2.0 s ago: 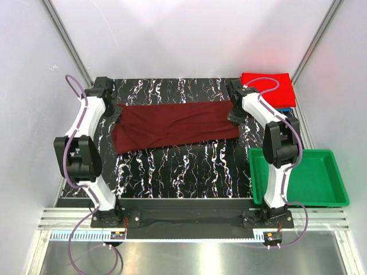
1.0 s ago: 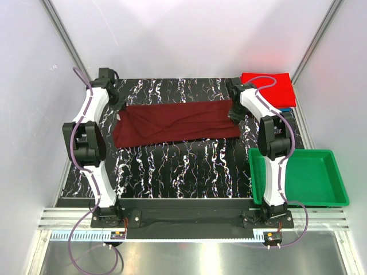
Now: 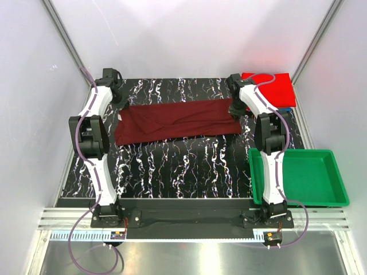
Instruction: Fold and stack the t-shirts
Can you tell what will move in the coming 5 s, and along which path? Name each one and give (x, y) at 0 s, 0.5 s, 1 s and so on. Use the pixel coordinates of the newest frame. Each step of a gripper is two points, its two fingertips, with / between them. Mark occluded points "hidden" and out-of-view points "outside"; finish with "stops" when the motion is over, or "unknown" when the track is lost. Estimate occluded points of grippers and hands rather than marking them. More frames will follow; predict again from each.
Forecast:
maroon t-shirt: (176, 120) (176, 120) (176, 120) (177, 121) (178, 122) (179, 123) (181, 124) (181, 127) stops
left gripper: (124, 109)/(126, 108) (119, 108)/(127, 100) (119, 143)/(128, 136) (120, 147)/(123, 144) (119, 145)/(122, 142) (118, 143)/(121, 141) (117, 142)/(120, 141) (117, 145)/(120, 142) (124, 131)/(131, 122) (140, 140)/(147, 131) (143, 141)/(148, 136)
right gripper: (235, 117)/(237, 119) (232, 115)/(242, 118) (231, 124)/(240, 127) (233, 135)/(237, 137) (235, 136)/(239, 138) (236, 137)/(240, 139) (238, 139)/(241, 140) (238, 140)/(243, 141) (235, 132)/(246, 136) (235, 127)/(245, 131) (235, 126)/(245, 131)

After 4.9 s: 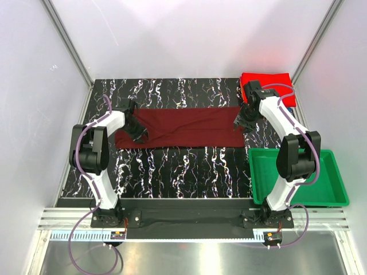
left gripper: (143, 142)/(148, 136) (144, 135)/(148, 131) (148, 126)/(150, 124) (156, 114)/(159, 112) (161, 112)/(165, 109) (132, 117)/(138, 111) (122, 130)/(128, 123) (116, 140)/(123, 132) (116, 144)/(122, 137) (115, 149)/(122, 142) (119, 146)/(127, 139)
right gripper: (235, 127)/(245, 131) (235, 126)/(245, 131) (235, 125)/(245, 130) (235, 125)/(245, 130) (234, 124)/(245, 130) (194, 109)/(204, 113) (174, 113)/(183, 116) (162, 118)/(169, 120) (164, 116)/(167, 117) (166, 116)/(170, 117) (182, 121)/(187, 122)

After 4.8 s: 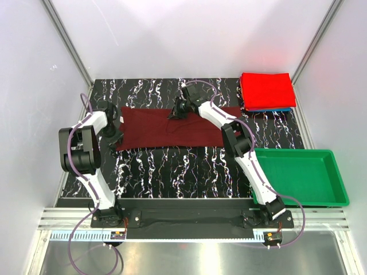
maroon t-shirt: (180, 128) (180, 128) (179, 128) (176, 127) stops
left gripper: (115, 149)/(122, 142) (125, 142)/(132, 135) (130, 136)/(137, 130) (127, 133)/(134, 127) (124, 130)/(131, 123) (123, 128)/(130, 122) (124, 128)/(131, 121) (124, 128)/(131, 121) (123, 128)/(130, 122) (121, 129)/(129, 123) (117, 125)/(125, 118)
right gripper: (168, 118)/(172, 119) (199, 124)/(205, 126) (219, 128)/(227, 131) (222, 130)/(230, 133) (226, 132)/(233, 134) (229, 131)/(236, 133) (231, 130)/(236, 132) (231, 131)/(236, 133) (233, 132)/(236, 133) (234, 131)/(237, 132) (235, 132)/(239, 134)

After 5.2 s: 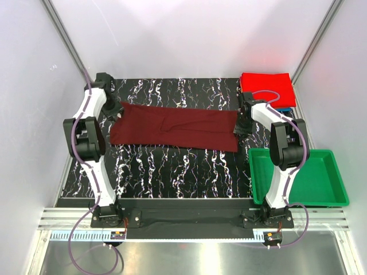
maroon t-shirt: (175, 127) (175, 126) (169, 123) (165, 121) (166, 128) (165, 136) (164, 136) (164, 136) (162, 132) stops
left gripper: (115, 121)/(123, 113) (115, 133)/(122, 126) (112, 125)/(119, 118) (117, 111)/(126, 104) (126, 115)/(134, 107) (131, 129)/(137, 123) (129, 132)/(135, 126) (127, 118)/(133, 112) (130, 111)/(137, 104) (129, 128)/(137, 119) (146, 169)/(154, 162)
right gripper: (235, 133)/(241, 136) (232, 119)/(239, 122) (225, 113)/(233, 116) (217, 121)/(226, 123) (212, 140)/(221, 142) (209, 149)/(219, 152) (208, 143)/(218, 145) (202, 143)/(212, 144) (206, 153)/(215, 153) (205, 156)/(215, 157) (207, 158)/(215, 157)

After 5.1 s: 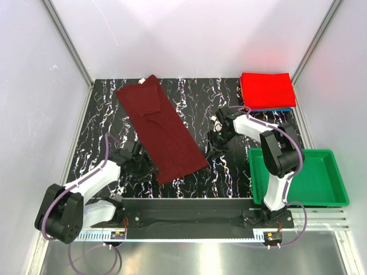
maroon t-shirt: (161, 131) (161, 131) (161, 131) (161, 134) (161, 145) (161, 144) (159, 140) (157, 133) (156, 129) (155, 124) (156, 123)
left gripper: (151, 179)/(159, 172) (155, 182)/(165, 172) (157, 184)/(163, 176) (154, 187)/(156, 184) (142, 196)/(146, 189) (144, 195)/(146, 191) (143, 188)/(145, 184) (140, 172)/(142, 169) (136, 153)/(138, 151) (132, 136)/(134, 134) (132, 128)/(135, 125)
right gripper: (207, 158)/(216, 157) (206, 164)/(213, 163) (205, 165)/(208, 165) (204, 170)/(207, 170) (202, 184)/(205, 184) (201, 178)/(204, 179) (197, 167)/(200, 168) (189, 147)/(192, 148) (184, 134)/(186, 135) (178, 121)/(181, 122) (179, 120)/(181, 121)

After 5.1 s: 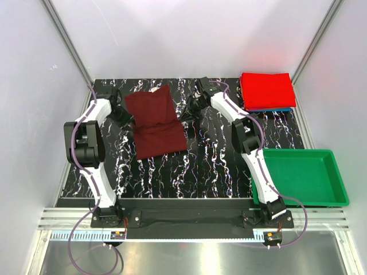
maroon t-shirt: (156, 123) (156, 123) (155, 122) (154, 122) (154, 121) (153, 121) (153, 122) (153, 122) (153, 124) (155, 131) (157, 135)
left gripper: (132, 125)/(135, 123) (126, 127)/(131, 119) (128, 127)/(133, 122) (127, 126)/(131, 121) (125, 137)/(131, 130) (122, 149)/(130, 140) (127, 160)/(135, 152) (127, 158)/(133, 151) (124, 158)/(129, 151) (124, 160)/(131, 152) (131, 145)/(137, 139)
right gripper: (179, 119)/(181, 120) (181, 116)/(186, 120) (182, 121)/(187, 124) (182, 126)/(188, 130) (181, 132)/(188, 137) (180, 139)/(189, 144) (178, 144)/(184, 148) (179, 147)/(183, 149) (179, 150)/(182, 151) (180, 158)/(182, 160) (180, 164)/(183, 165)

